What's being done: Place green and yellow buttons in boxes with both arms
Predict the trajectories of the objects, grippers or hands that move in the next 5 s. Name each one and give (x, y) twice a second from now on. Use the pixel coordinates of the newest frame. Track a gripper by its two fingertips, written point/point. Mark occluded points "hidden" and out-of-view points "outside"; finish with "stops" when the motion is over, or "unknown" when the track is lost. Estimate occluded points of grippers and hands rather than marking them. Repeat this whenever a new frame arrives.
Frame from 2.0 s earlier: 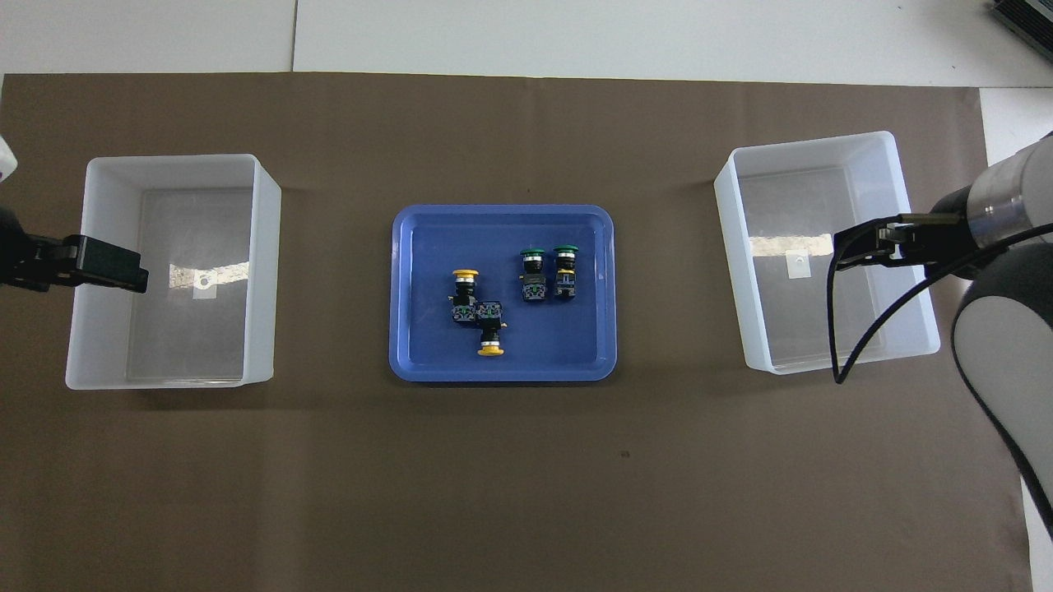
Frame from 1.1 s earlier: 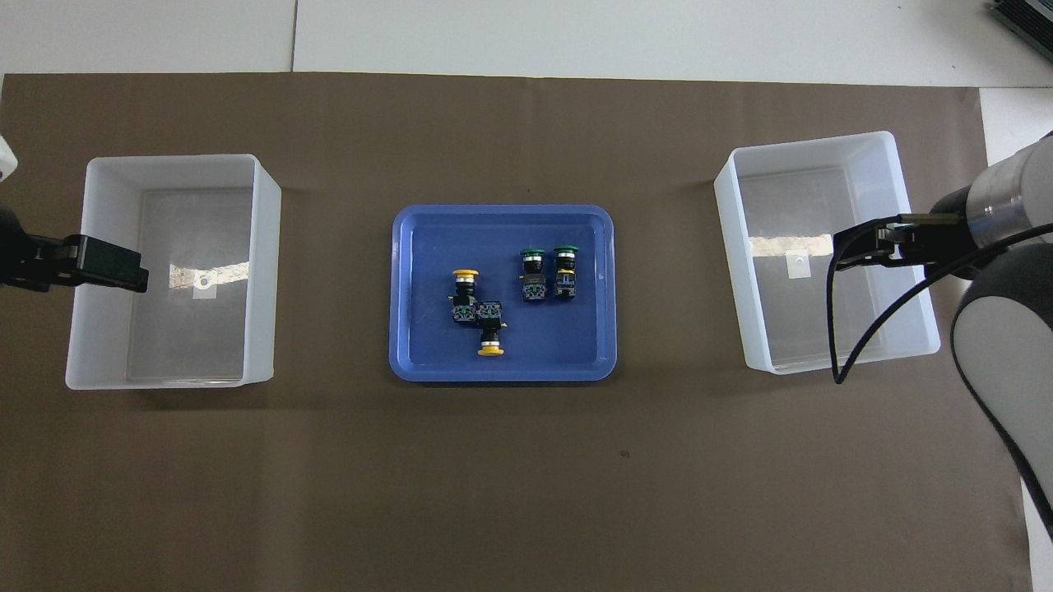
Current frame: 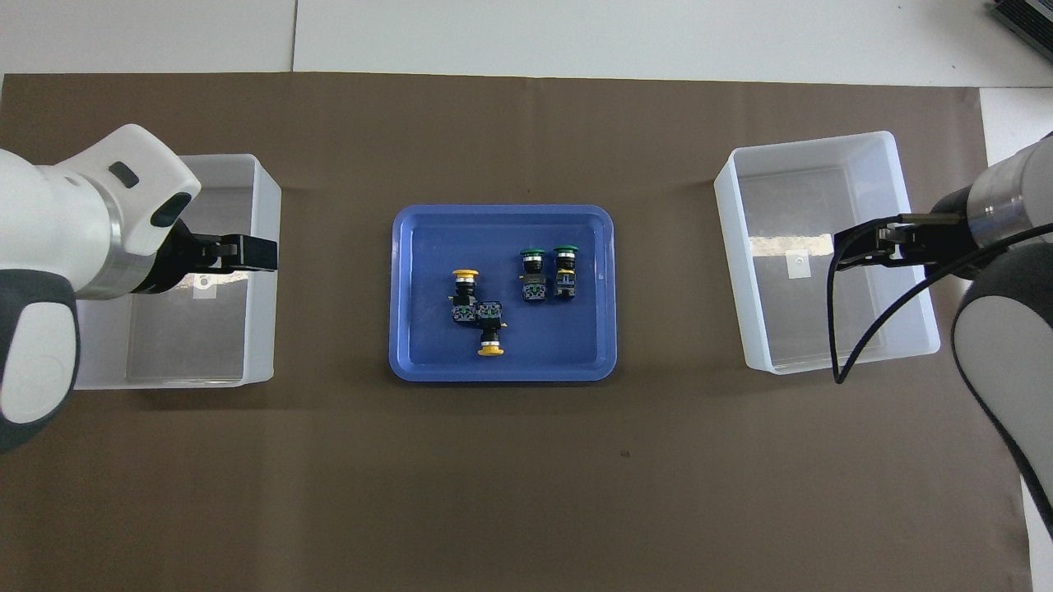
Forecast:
yellow push button: (464, 296) (464, 296) (464, 296) (464, 296) (464, 296) (466, 293) (413, 273) (272, 252) (168, 264) (198, 282) (207, 288)
robot's left gripper: (268, 259)/(187, 262) (412, 263)/(347, 269) (480, 288)/(423, 294) (481, 290)/(426, 295) (481, 295)/(436, 298) (474, 298)/(449, 300) (418, 277)/(391, 282) (286, 259)/(255, 265) (178, 270)/(150, 274) (211, 288)/(185, 291) (223, 285)/(169, 289)
robot's right gripper: (926, 267)/(842, 261) (927, 267)/(843, 261) (926, 268)/(842, 262) (901, 250)/(818, 246) (824, 236)/(745, 234) (704, 221)/(637, 220) (650, 224)/(589, 227) (585, 257)/(527, 261) (584, 264)/(538, 267) (588, 266)/(548, 267) (585, 269)/(560, 269)

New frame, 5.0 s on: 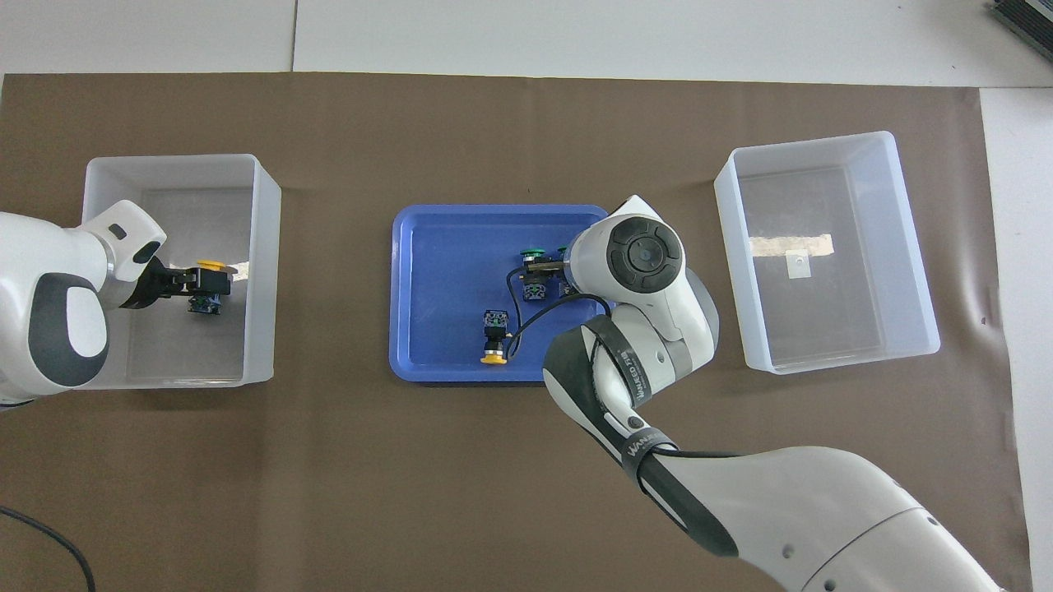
yellow push button: (495, 337) (495, 337) (495, 337) (495, 337) (495, 337) hidden hidden hidden (431, 299) (266, 263) (121, 271)
green push button: (568, 271) (600, 247) (709, 208) (780, 188) (803, 189) (807, 191) (806, 194) (806, 194) hidden hidden (806, 194)
robot's left gripper: (223, 285)/(167, 289) (188, 267)/(125, 270) (257, 255)/(189, 260) (427, 272)/(361, 279) (518, 315)/(457, 319) (527, 320)/(468, 322) (533, 332)/(478, 332) (514, 333)/(487, 334) (456, 292)/(427, 296) (284, 250)/(251, 257) (143, 262)/(112, 265)
robot's right gripper: (584, 269)/(561, 269) (611, 247)/(591, 246) (745, 195)/(723, 196) (790, 186)/(768, 188) (822, 184)/(801, 186) (818, 188)/(798, 190) (827, 179)/(781, 185) (834, 170)/(781, 178) (777, 179)/(722, 180) (685, 191)/(637, 189) (604, 219)/(558, 219)

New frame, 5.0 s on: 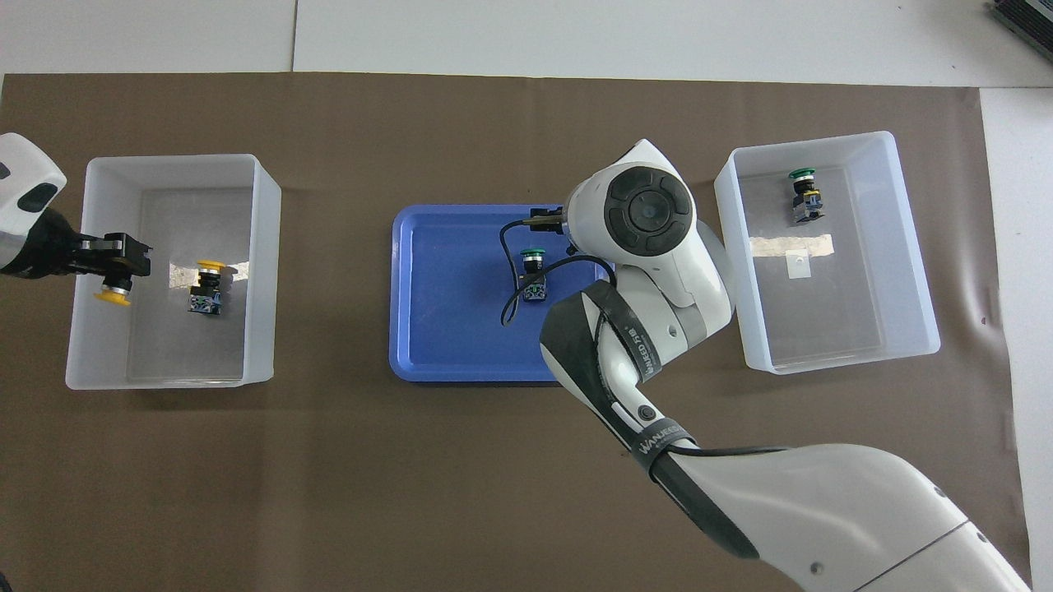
yellow push button: (115, 271) (155, 299) (160, 309) stops
green push button: (533, 275) (533, 275) hidden hidden hidden (785, 183) (807, 186) (792, 192) (784, 195) stops
robot's left gripper: (142, 264)/(111, 267) (177, 291)/(149, 293) (182, 303)/(155, 302) (189, 297)/(135, 296) (156, 276)/(88, 271) (185, 287)/(109, 284) (179, 291)/(95, 289) (136, 288)/(43, 287) (131, 294)/(37, 293) stops
robot's right gripper: (601, 220)/(555, 220) (571, 234)/(528, 234) (558, 254)/(516, 255) (545, 268)/(521, 268) (648, 213)/(621, 212) (795, 177)/(766, 182) (818, 177)/(791, 183) (802, 183)/(777, 189) (801, 177)/(763, 186) (827, 169)/(767, 180) (901, 194)/(825, 203)

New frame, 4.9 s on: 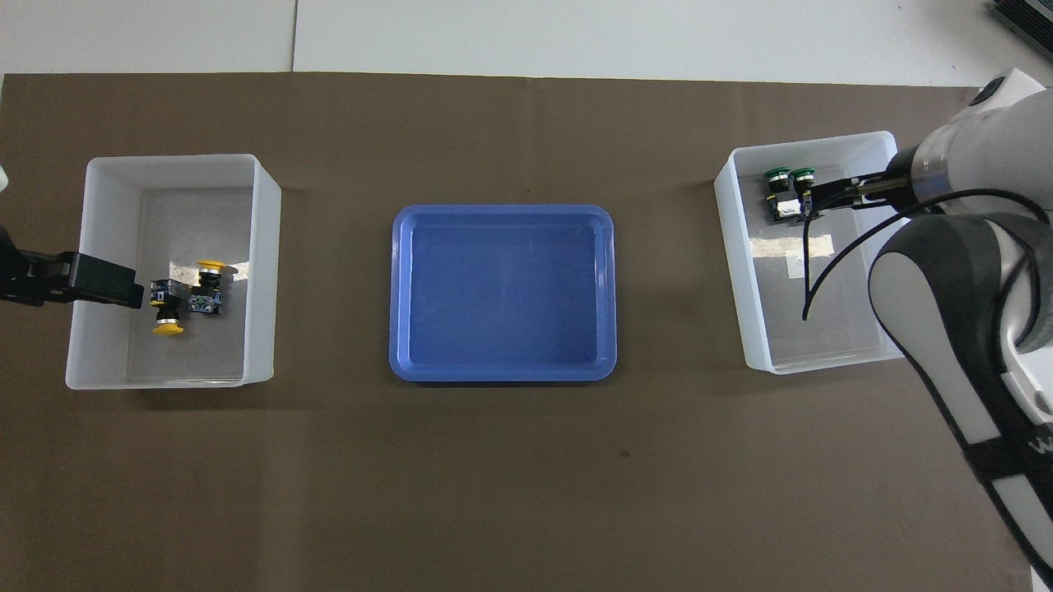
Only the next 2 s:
robot's left gripper: (132, 296)/(39, 295) (132, 296)/(39, 295) (121, 297)/(25, 296) (115, 294)/(19, 296) (113, 294)/(17, 295)
robot's right gripper: (894, 190)/(820, 199) (943, 234)/(860, 242) (938, 264)/(855, 272) (945, 265)/(860, 268) (931, 266)/(845, 270)

